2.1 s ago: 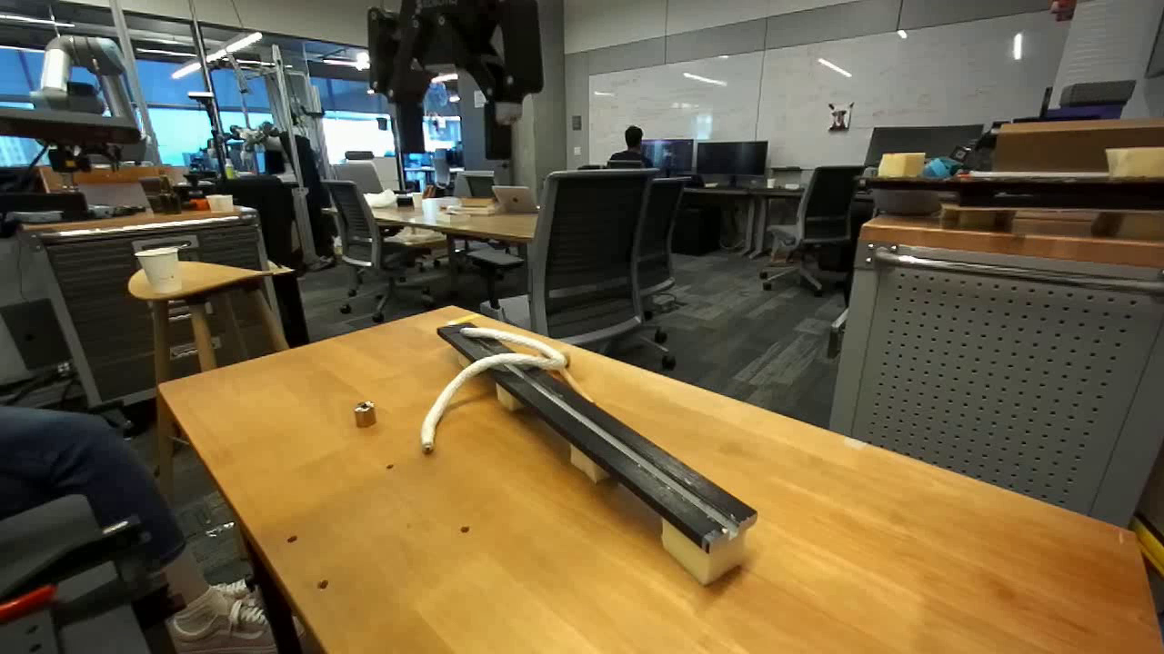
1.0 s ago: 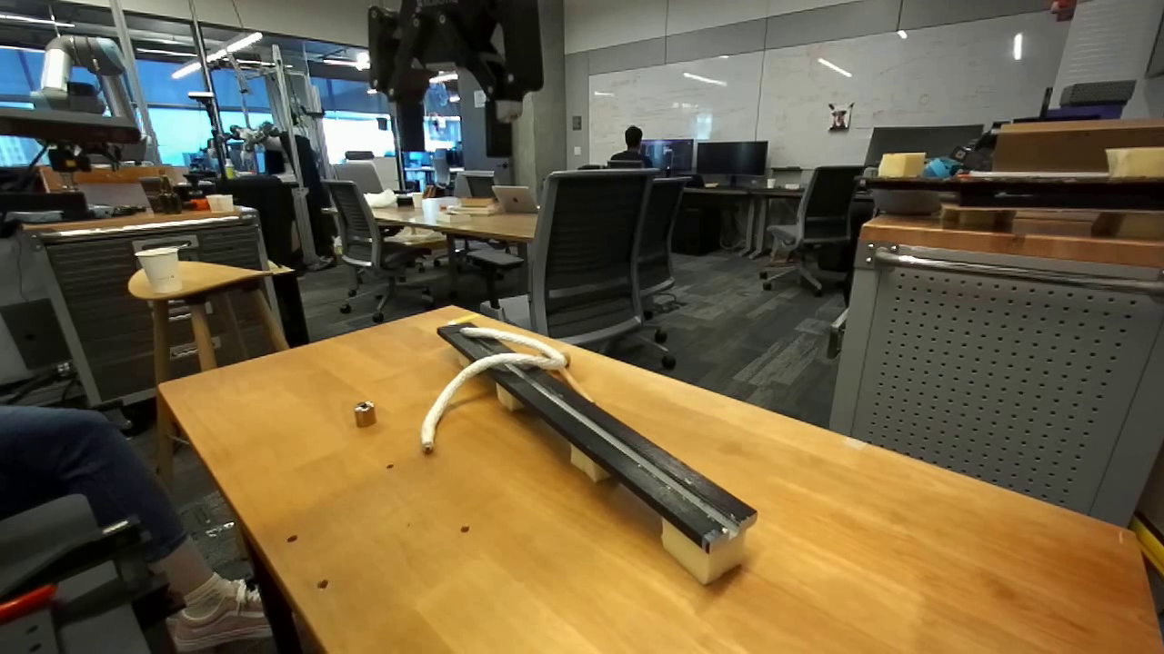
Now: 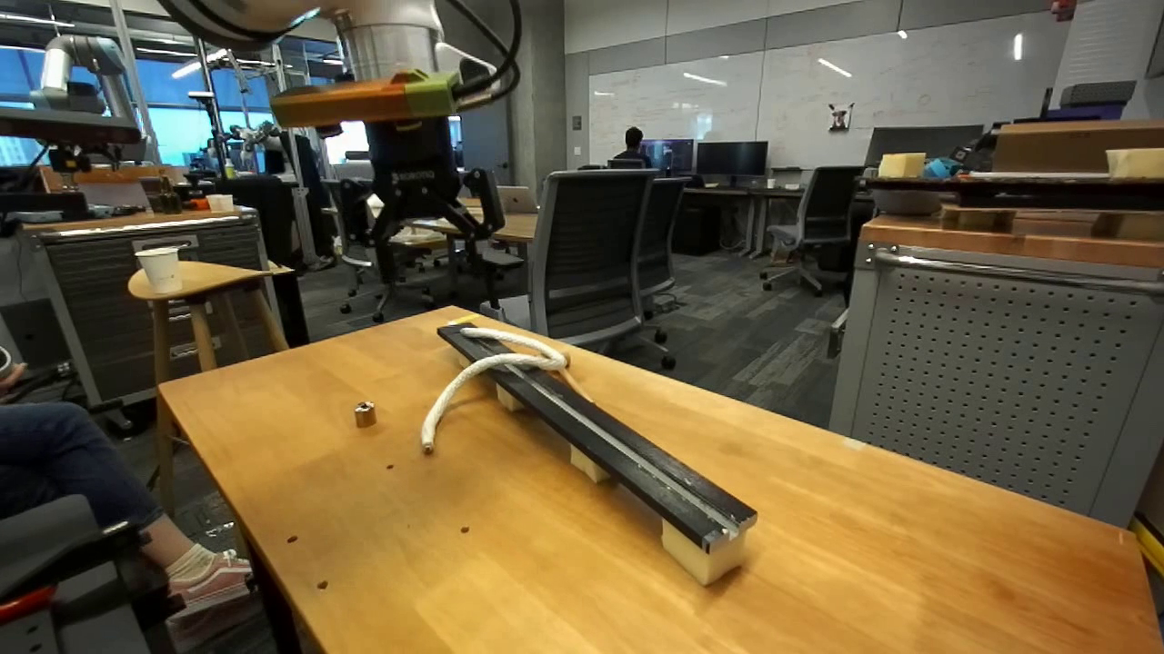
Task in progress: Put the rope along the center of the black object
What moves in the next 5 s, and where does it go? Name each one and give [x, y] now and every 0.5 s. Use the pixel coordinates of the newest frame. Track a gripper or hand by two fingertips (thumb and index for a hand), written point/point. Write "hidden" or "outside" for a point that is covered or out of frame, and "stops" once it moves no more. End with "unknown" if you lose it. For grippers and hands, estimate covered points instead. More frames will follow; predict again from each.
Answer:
white rope: [497, 367] [497, 367] [497, 367] [497, 367] [497, 367] [497, 367] [497, 367] [495, 367] [496, 367] [511, 368] [524, 365]
human hand: [9, 369]/[25, 365] [7, 362]/[21, 357] [24, 393]/[41, 392] [37, 407]/[59, 402] [40, 412]/[62, 407] [41, 416]/[63, 410] [44, 416]/[66, 410] [44, 416]/[66, 411] [42, 419]/[64, 413] [20, 404]/[37, 397] [19, 404]/[36, 397]
gripper: [477, 277]/[395, 283] [439, 300]/[362, 300] [457, 333]/[389, 345] [462, 392]/[394, 402] [462, 403]/[396, 411] [455, 424]/[389, 429] [450, 429]/[387, 434] [438, 440]/[403, 442] [423, 439]/[416, 439] [450, 436]/[443, 437] [484, 402]/[476, 404]

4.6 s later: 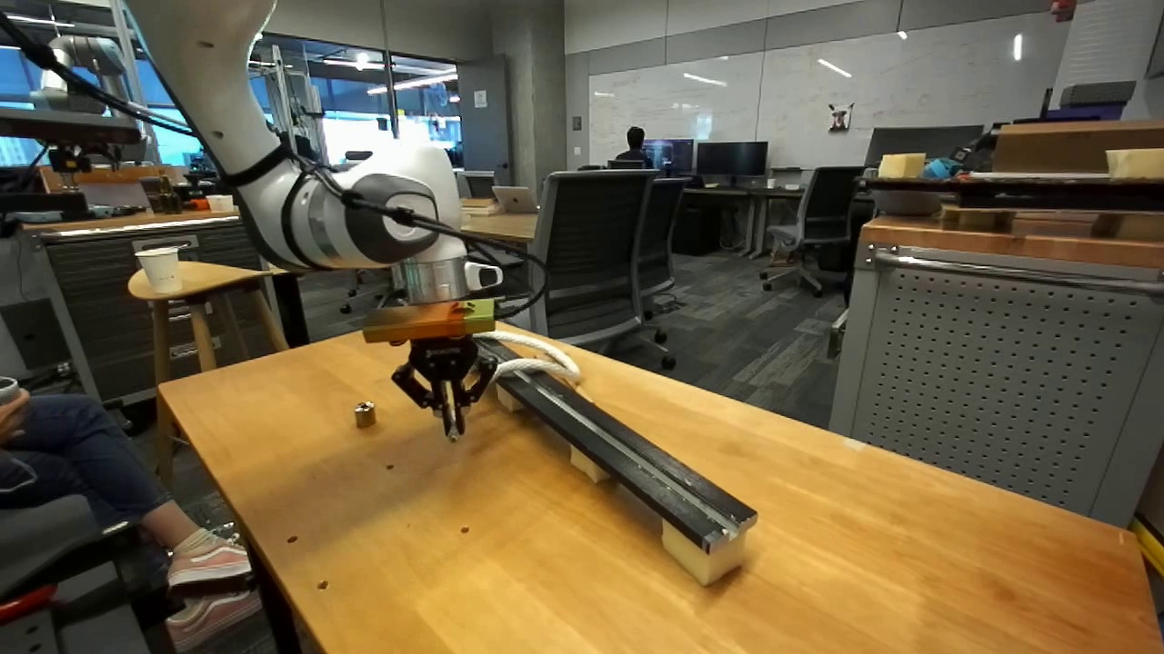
white rope: [515, 369] [527, 364] [537, 363] [552, 368] [566, 363] [574, 362] [574, 369] [568, 380] [563, 390] [570, 401] [577, 411]
human hand: [15, 400]/[29, 392] [21, 406]/[38, 398] [59, 446]/[84, 435] [61, 427]/[84, 416] [43, 444]/[66, 435] [34, 466]/[56, 456] [41, 480]/[62, 469] [60, 491]/[80, 480] [80, 502]/[98, 490] [89, 513]/[105, 502] [89, 516]/[105, 507]
gripper: [459, 432]/[451, 433] [490, 393]/[481, 396] [554, 377]/[545, 380] [642, 393]/[633, 398] [664, 352]/[656, 356] [702, 365]/[692, 370] [685, 406]/[675, 411] [653, 448]/[643, 451] [653, 465]/[644, 469] [685, 486]/[675, 489] [712, 493]/[702, 497]

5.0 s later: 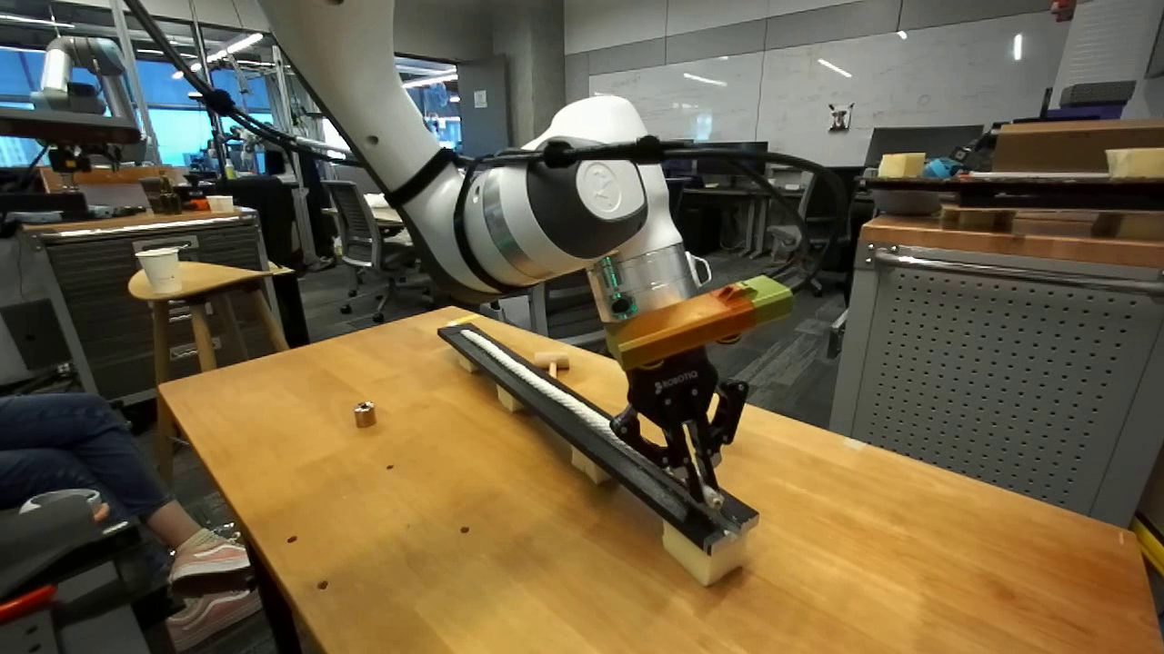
gripper: [712, 493]/[702, 497] [712, 499]/[702, 503] [716, 500]/[706, 504] [721, 503]/[711, 507] [720, 506]/[710, 511] [720, 506]/[710, 510] [721, 500]/[711, 504] [717, 495]/[707, 499] [711, 504]/[701, 509] [714, 500]/[704, 504] [734, 499]/[698, 516]

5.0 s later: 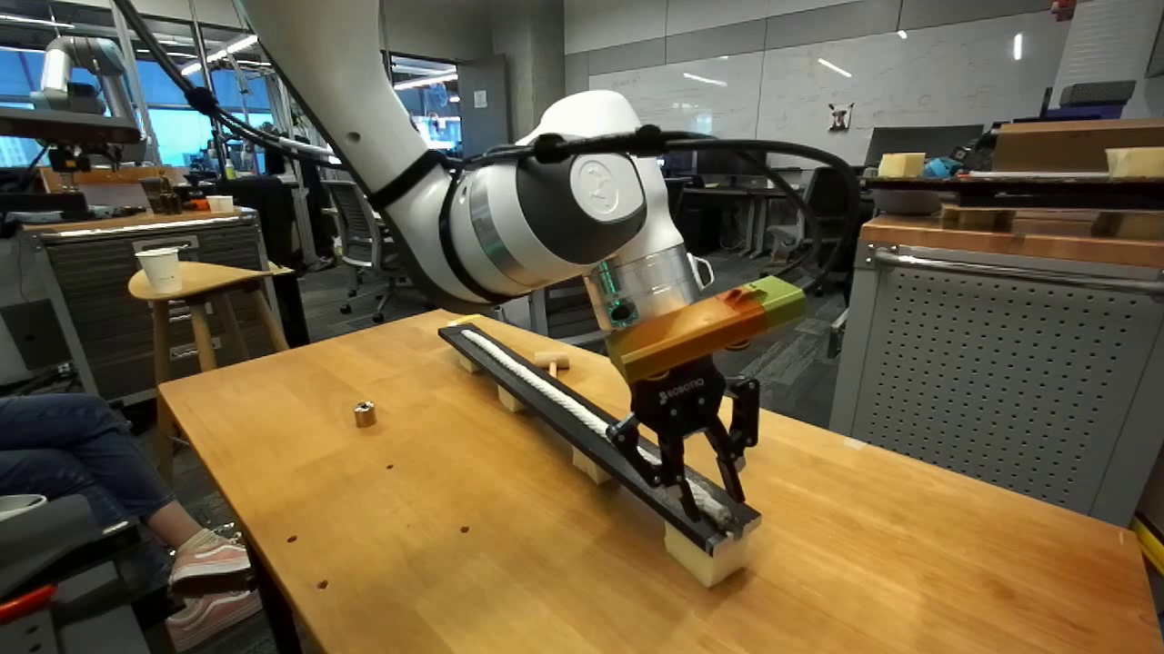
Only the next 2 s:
human hand: outside outside [42, 460]/[69, 451] [25, 439]/[48, 433] [7, 418]/[27, 416]
gripper: [734, 499]/[698, 516] [763, 484]/[677, 523] [768, 445]/[682, 486] [748, 384]/[659, 421] [694, 375]/[596, 392]

